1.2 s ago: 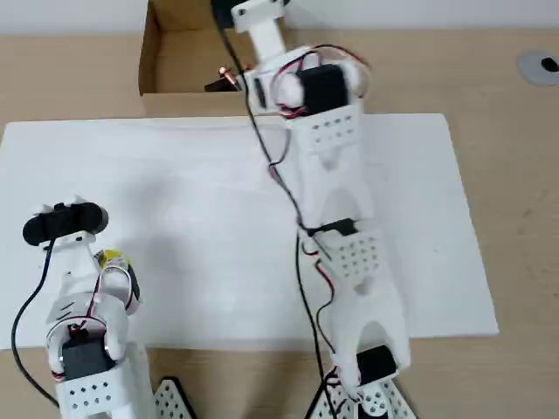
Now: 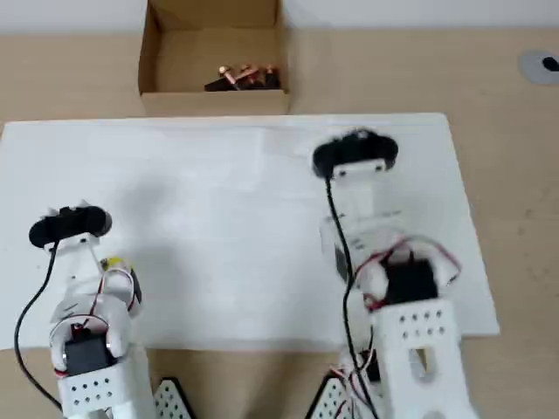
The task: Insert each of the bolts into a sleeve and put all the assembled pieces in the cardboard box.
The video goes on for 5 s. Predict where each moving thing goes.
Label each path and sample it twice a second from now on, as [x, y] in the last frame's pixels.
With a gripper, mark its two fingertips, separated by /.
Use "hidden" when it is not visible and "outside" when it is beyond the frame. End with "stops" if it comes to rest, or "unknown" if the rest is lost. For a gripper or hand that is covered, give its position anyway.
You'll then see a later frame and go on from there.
right gripper: [365, 133]/[339, 141] [368, 179]/[340, 191] [365, 198]/[338, 209] stops

